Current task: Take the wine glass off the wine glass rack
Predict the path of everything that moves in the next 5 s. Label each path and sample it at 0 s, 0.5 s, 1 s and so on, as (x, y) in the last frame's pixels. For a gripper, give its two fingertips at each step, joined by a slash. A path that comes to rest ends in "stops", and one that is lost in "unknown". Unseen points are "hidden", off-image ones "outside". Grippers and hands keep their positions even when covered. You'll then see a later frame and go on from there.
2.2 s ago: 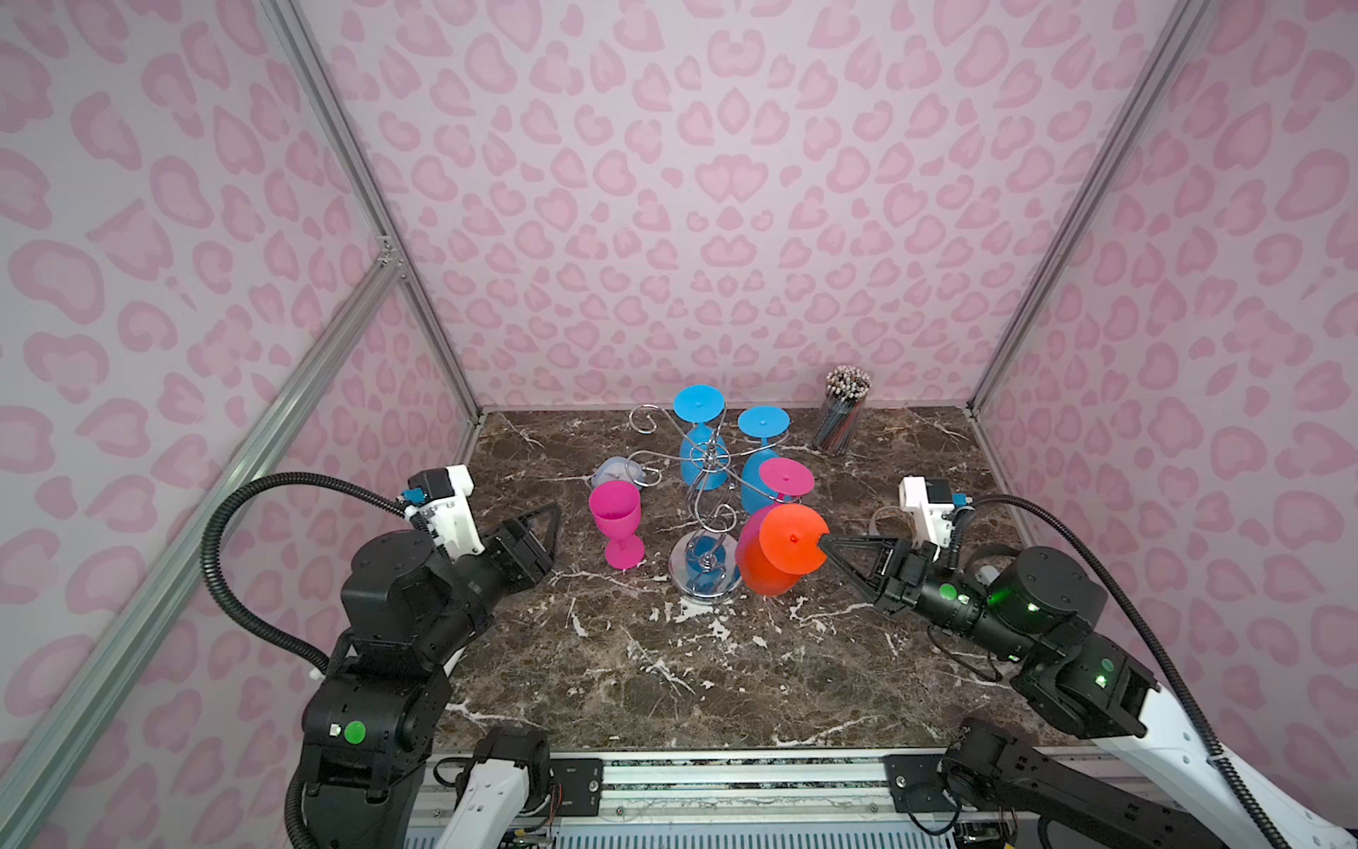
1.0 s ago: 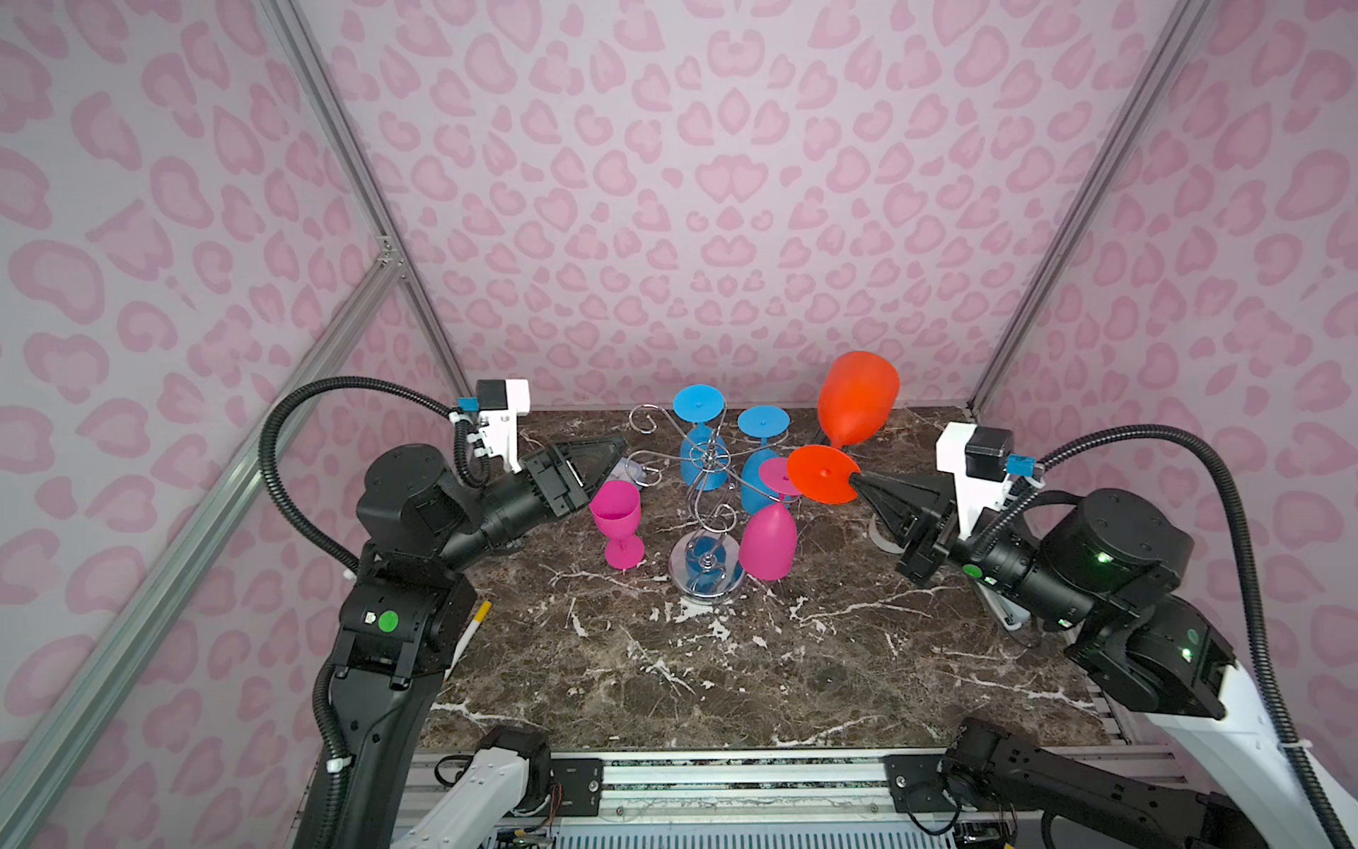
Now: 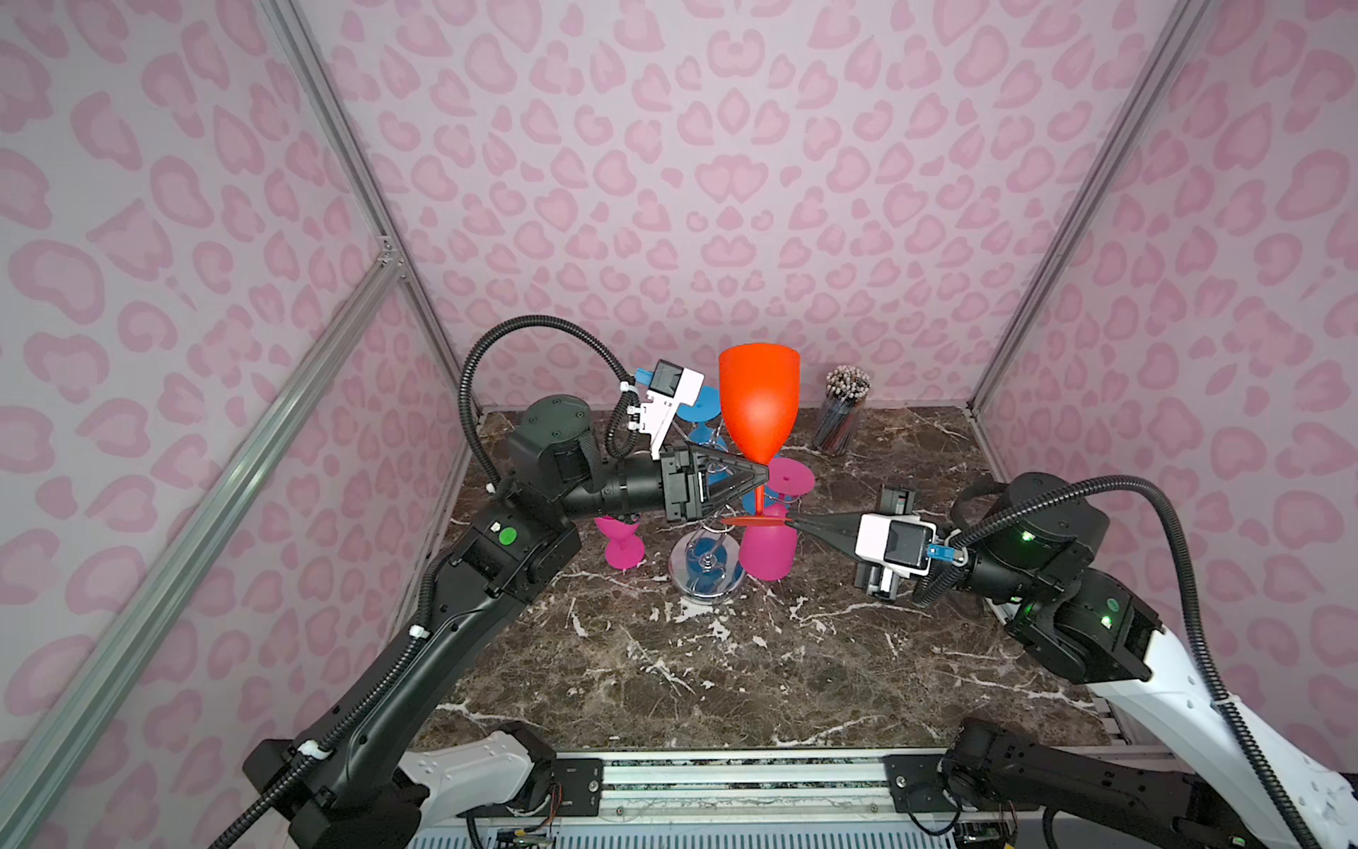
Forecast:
orange wine glass: (760, 422) (751, 418) (743, 414) (684, 412) (678, 435) (703, 462) (701, 465) (703, 468) (720, 460) (810, 411) (940, 404)
robot's left gripper: (757, 468)/(767, 476) (772, 480)/(774, 482) (760, 472)/(762, 473) (686, 455)/(691, 459) (645, 460)/(651, 466) (660, 472)/(664, 479) (656, 469)/(659, 476) (657, 466)/(661, 475) (630, 443)/(668, 508) (575, 457)/(635, 517) (561, 466)/(628, 522)
robot's right gripper: (786, 520)/(786, 519) (775, 527)/(776, 526) (763, 577)/(790, 487) (801, 486)/(860, 419) (805, 417)/(848, 386) (773, 439)/(788, 426) (757, 458)/(766, 453) (751, 456)/(752, 456) (758, 453)/(758, 453) (870, 392)/(870, 392) (1001, 410)/(1002, 410)

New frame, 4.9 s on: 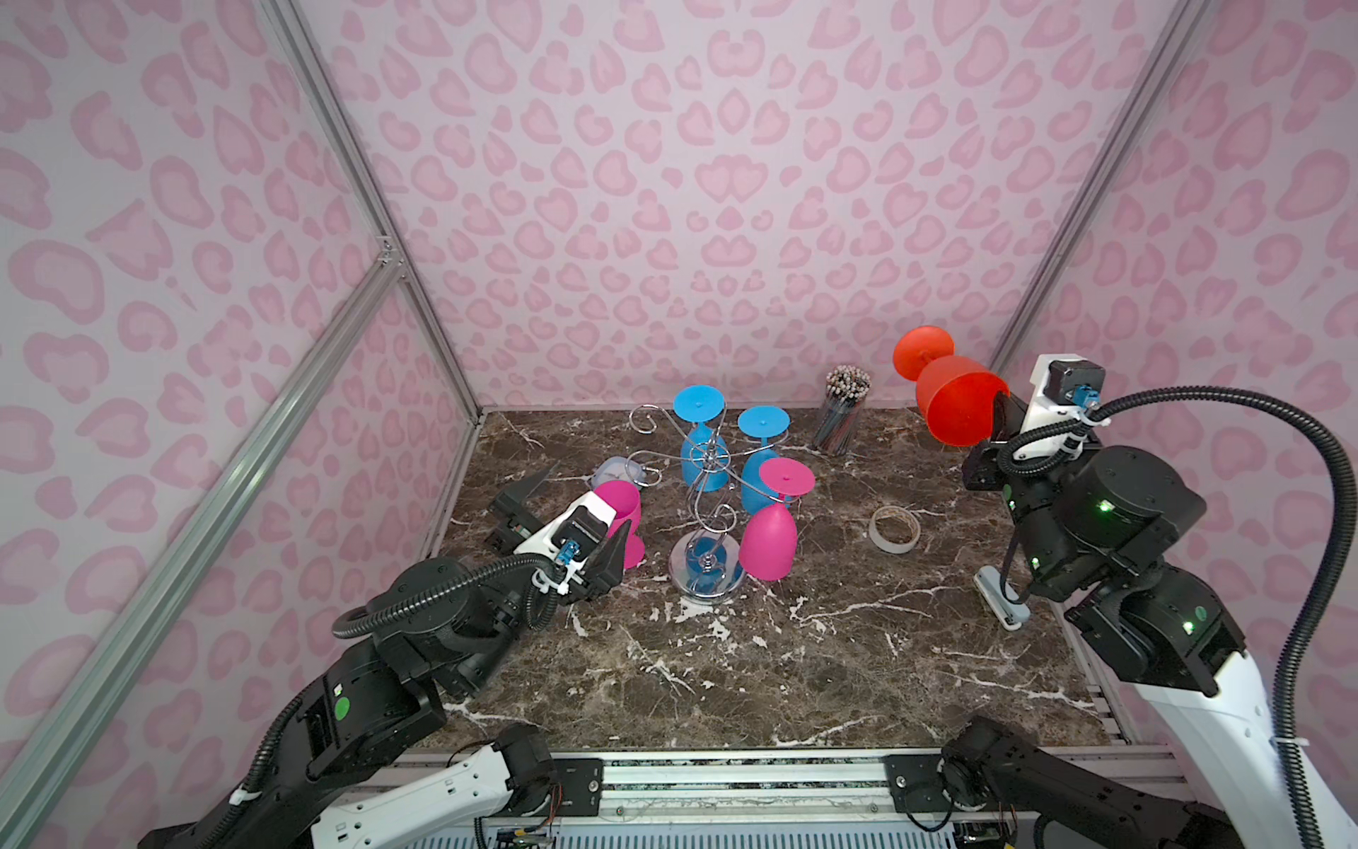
orange wine glass: (951, 391) (898, 456) (856, 502) (844, 516) stops
robot's left gripper: (561, 463)/(627, 520) (553, 468)/(622, 523) (555, 470)/(625, 524) (562, 471)/(631, 525) (568, 471)/(636, 525) (566, 471)/(634, 526) (562, 472)/(632, 526) (549, 476)/(621, 528) (552, 480)/(624, 531) (566, 482)/(635, 533) (586, 483)/(653, 536)
robot's right gripper: (997, 395)/(998, 395) (947, 458)/(947, 458) (885, 486)/(885, 486) (870, 494)/(870, 494) (866, 495)/(866, 494) (862, 497)/(863, 497) (857, 499)/(864, 498) (863, 483)/(881, 479) (865, 447)/(882, 446) (835, 460)/(839, 467) (819, 475)/(821, 485)

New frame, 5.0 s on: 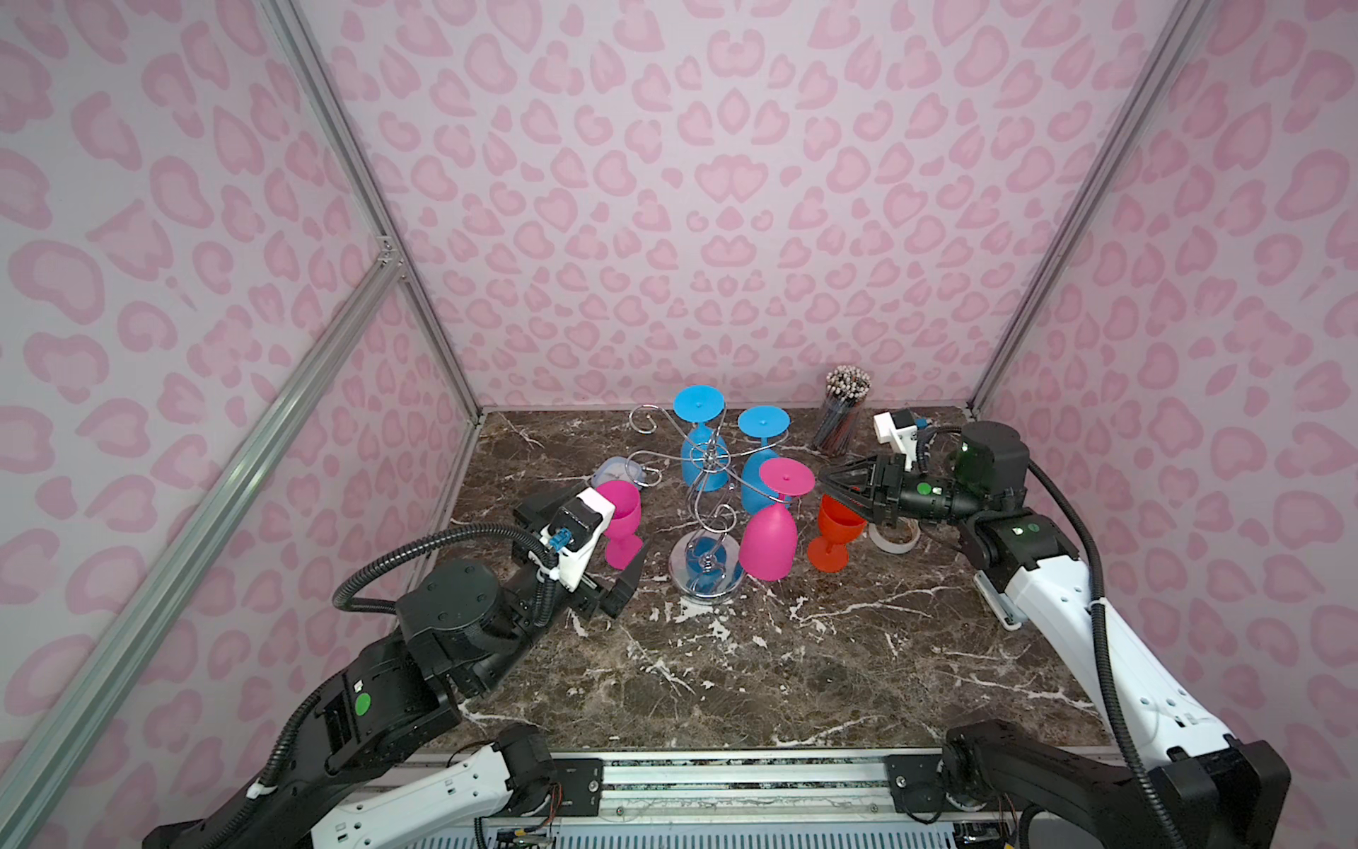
pink wine glass: (772, 524) (772, 524) (771, 514) (775, 508) (777, 501) (779, 500) (773, 503) (763, 495) (766, 478) (787, 465) (804, 471)
robot's left gripper: (586, 483)/(653, 536) (585, 484)/(652, 536) (580, 485)/(647, 536) (580, 485)/(647, 537) (580, 486)/(648, 537) (574, 490)/(641, 540) stops
robot's right gripper: (819, 475)/(821, 485) (806, 477)/(808, 485) (802, 480)/(803, 483) (802, 481)/(802, 482) (804, 474)/(804, 474) (806, 472)/(806, 473) (803, 479)/(803, 480) (786, 470)/(786, 470) (793, 445)/(793, 446) (821, 437)/(821, 437) (839, 444)/(839, 445)

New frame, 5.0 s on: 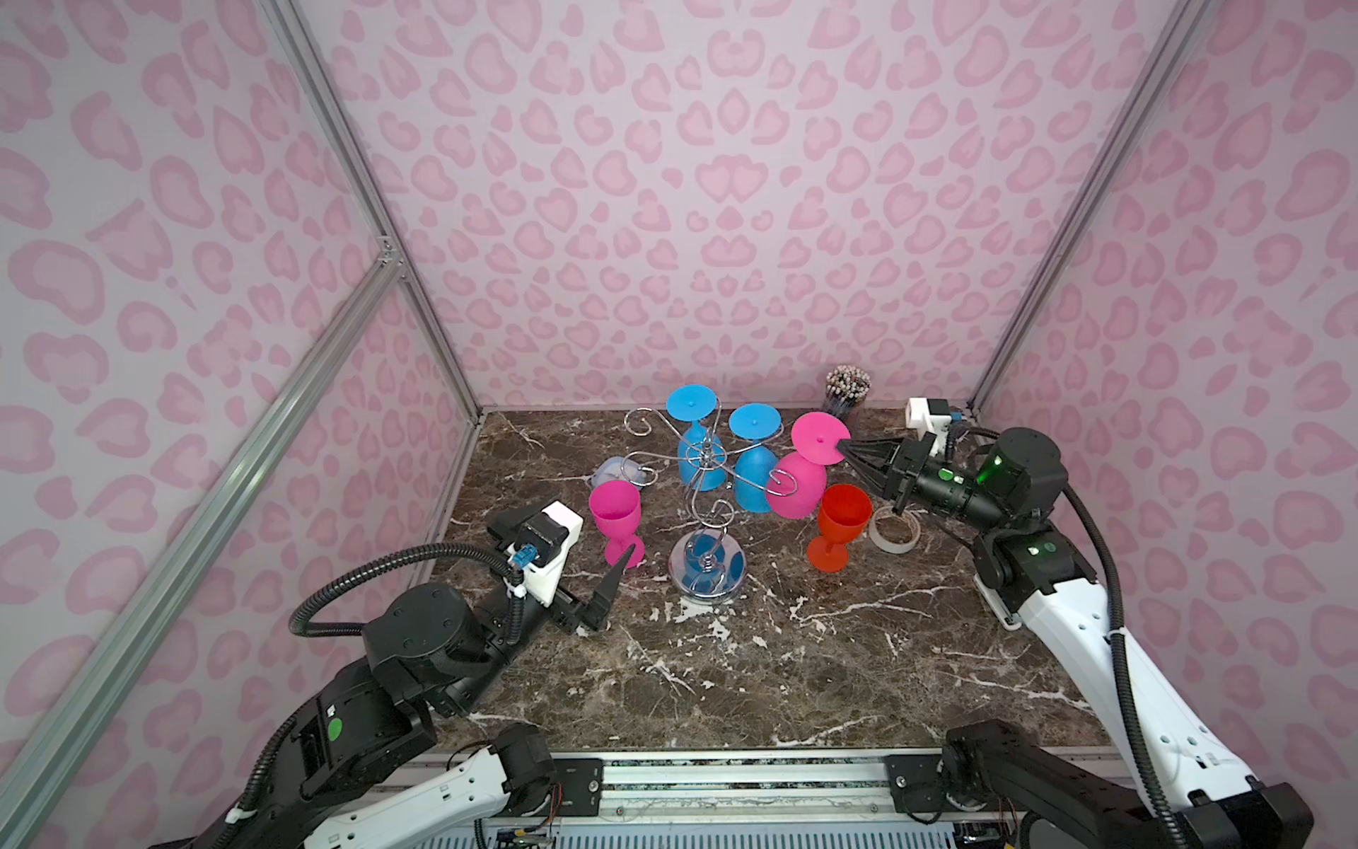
pink wine glass: (804, 471) (850, 443) (912, 388) (895, 381) (830, 422) (785, 454) (777, 454) (777, 456) (747, 445) (707, 437) (682, 446)
robot's left gripper: (565, 496)/(633, 545) (568, 494)/(637, 542) (617, 468)/(683, 500) (649, 451)/(703, 469) (720, 465)/(762, 481) (770, 496)/(795, 505) (778, 504)/(789, 508) (775, 508)/(780, 509) (764, 501)/(768, 502) (683, 477)/(689, 480) (632, 484)/(638, 491)
robot's right gripper: (839, 444)/(839, 445) (877, 433)/(877, 434) (929, 398)/(929, 398) (890, 443)/(891, 443) (839, 512)/(840, 511) (806, 545)/(806, 544) (795, 547)/(796, 545) (786, 551)/(786, 550) (784, 580)/(796, 530) (790, 567)/(812, 507) (813, 504)/(851, 453)

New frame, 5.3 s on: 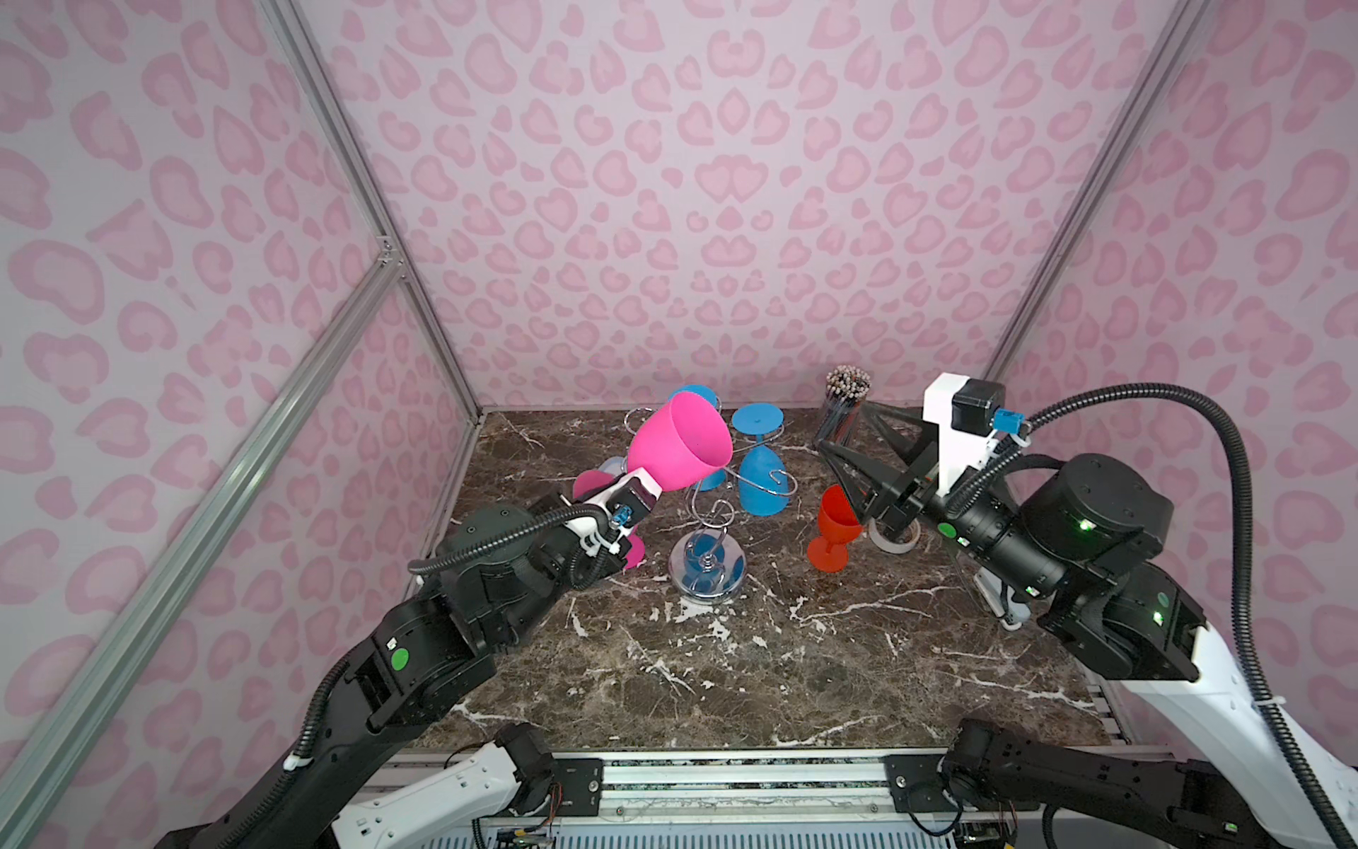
pink wine glass: (666, 452) (678, 457) (690, 463) (695, 468) (698, 471) (701, 451) (784, 419) (907, 405) (948, 505) (886, 585) (837, 595)
robot's left gripper: (624, 476)/(630, 482) (632, 461)/(636, 468) (642, 463)/(645, 470) (646, 465)/(649, 472) (631, 444)/(654, 495) (612, 439)/(648, 501) (579, 441)/(631, 503) (577, 446)/(631, 507) (575, 450)/(631, 511) (570, 456)/(628, 516) (570, 461)/(628, 520)
robot's right gripper: (822, 444)/(860, 409) (772, 453)/(794, 433) (755, 462)/(771, 450) (753, 457)/(754, 456) (753, 458)/(753, 458) (753, 448)/(754, 448) (822, 395)/(822, 395) (974, 412)/(975, 412) (984, 509)/(985, 509) (923, 590)/(924, 590) (868, 579)/(868, 579)

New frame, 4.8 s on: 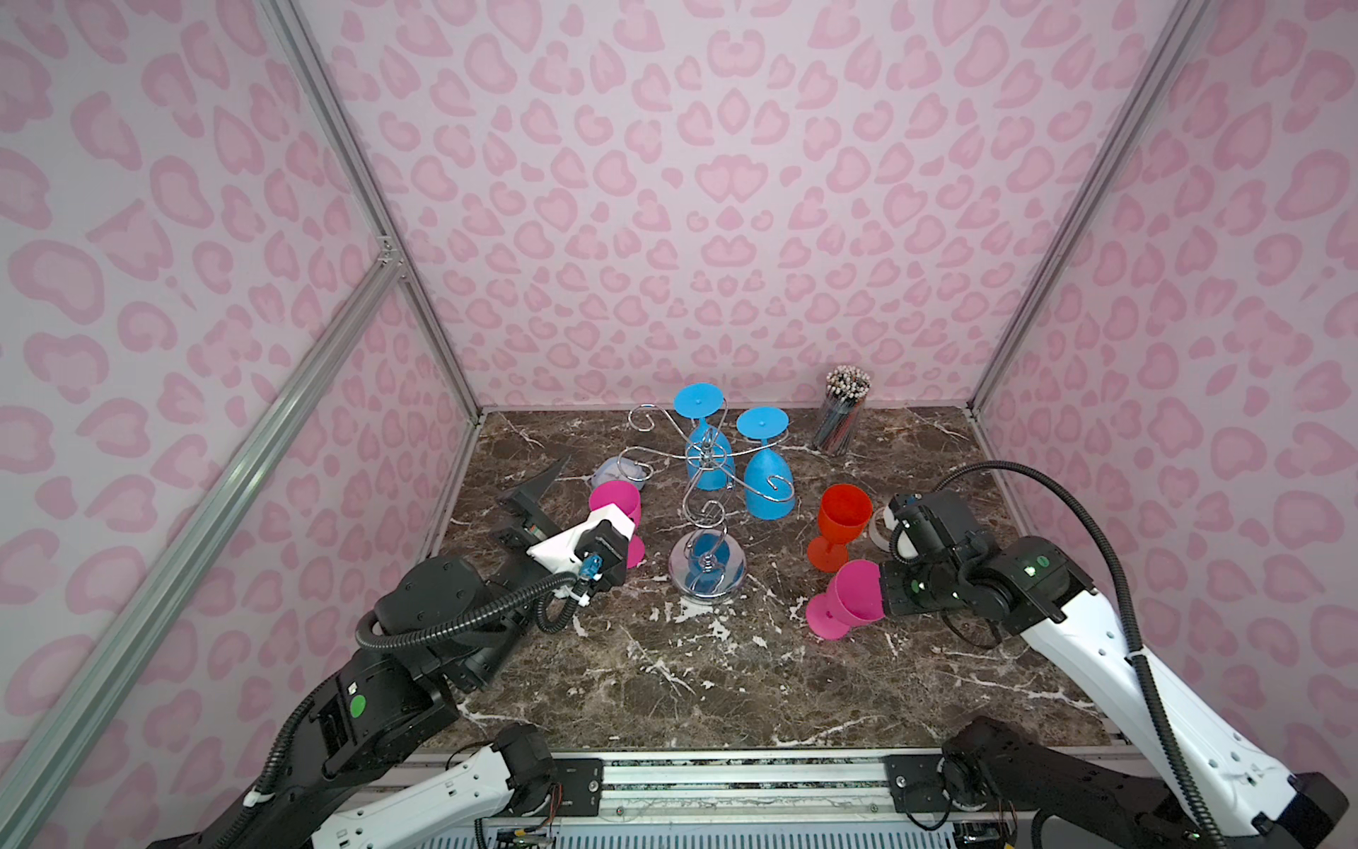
pink wine glass: (849, 599) (819, 590) stops
robot's left gripper: (571, 458)/(629, 517) (567, 463)/(626, 522) (567, 467)/(625, 526) (572, 467)/(628, 526) (574, 469)/(630, 529) (563, 475)/(625, 532) (567, 482)/(631, 538) stops
robot's right gripper: (886, 586)/(887, 586) (854, 574)/(854, 574) (839, 569)/(840, 569) (838, 573)/(838, 573) (833, 560)/(846, 555) (864, 484)/(877, 484) (809, 422)/(816, 427) (789, 408)/(793, 416) (786, 402)/(789, 410) (773, 408)/(776, 416) (770, 412)/(771, 415)

